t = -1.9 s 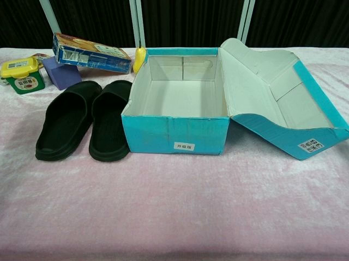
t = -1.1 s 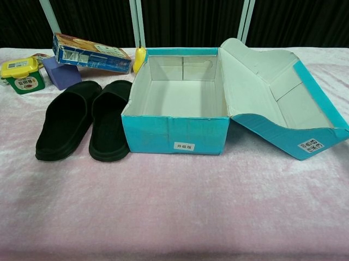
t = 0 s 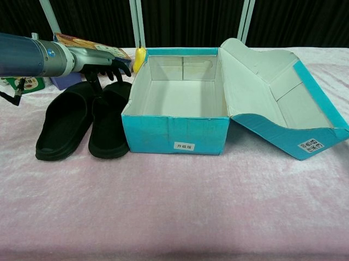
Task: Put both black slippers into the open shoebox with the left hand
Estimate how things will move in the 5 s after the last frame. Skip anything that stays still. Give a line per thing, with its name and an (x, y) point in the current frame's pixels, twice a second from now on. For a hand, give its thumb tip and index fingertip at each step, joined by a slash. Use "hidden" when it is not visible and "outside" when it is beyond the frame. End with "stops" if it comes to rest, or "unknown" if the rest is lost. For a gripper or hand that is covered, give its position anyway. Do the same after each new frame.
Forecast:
black slipper: (111, 120) (112, 120) (105, 109) (117, 89) (159, 71) (147, 65) (150, 60) (198, 63) (228, 76) (230, 78) (230, 83)
turquoise shoebox with hinged lid: (228, 102) (228, 102) (228, 102) (239, 102) (258, 97) (255, 100) (249, 103) stops
left robot hand: (105, 99)/(130, 76) (108, 103)/(131, 82) (101, 87)/(117, 68) (110, 63)/(125, 51) (148, 48)/(163, 35) (138, 39)/(153, 28) (142, 30)/(157, 19) (187, 34)/(198, 22) (215, 49)/(222, 35) (217, 54)/(224, 35) (215, 66)/(224, 40)

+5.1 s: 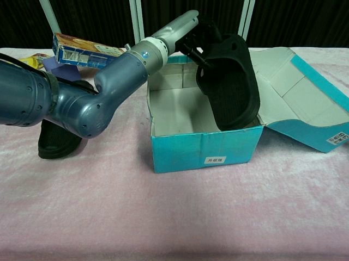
black slipper: (229, 83) (222, 95) (215, 98) (212, 95) stops
black slipper: (66, 120) (66, 120) (66, 120) (66, 120) (66, 120) (66, 120) (66, 120) (66, 120) (68, 121) (73, 124) (85, 111)
turquoise shoebox with hinged lid: (248, 107) (246, 108) (243, 107) (239, 104) stops
left robot hand: (213, 68)/(222, 42) (206, 87)/(210, 61) (201, 96)/(206, 70) (198, 95)/(208, 45) (195, 80)/(201, 30) (163, 70)/(171, 18) (79, 82)/(91, 34) (65, 102)/(79, 61) (69, 105)/(81, 73) (73, 103)/(85, 84) (85, 90)/(97, 75)

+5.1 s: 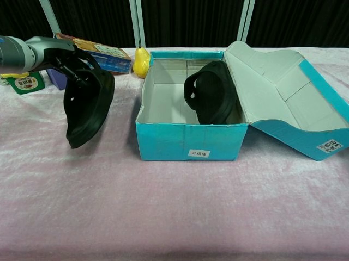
black slipper: (88, 105) (118, 54) (160, 37) (192, 58) (190, 76) (183, 87) (181, 88) (182, 88) (182, 88) (180, 90) (178, 94)
left robot hand: (89, 86)/(101, 70) (114, 33)/(124, 12) (149, 9)/(158, 0) (180, 38)/(184, 7) (180, 63)/(185, 27) (172, 81)/(178, 48) (176, 86)/(181, 52) (181, 67)/(176, 41) (178, 33)/(170, 26) (182, 32)/(175, 40) (190, 53)/(178, 53)

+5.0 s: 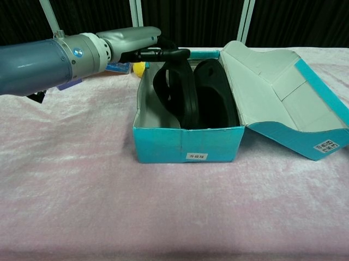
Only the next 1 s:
left robot hand: (190, 53)/(178, 53) (187, 74)/(183, 70) (184, 70)/(181, 67)

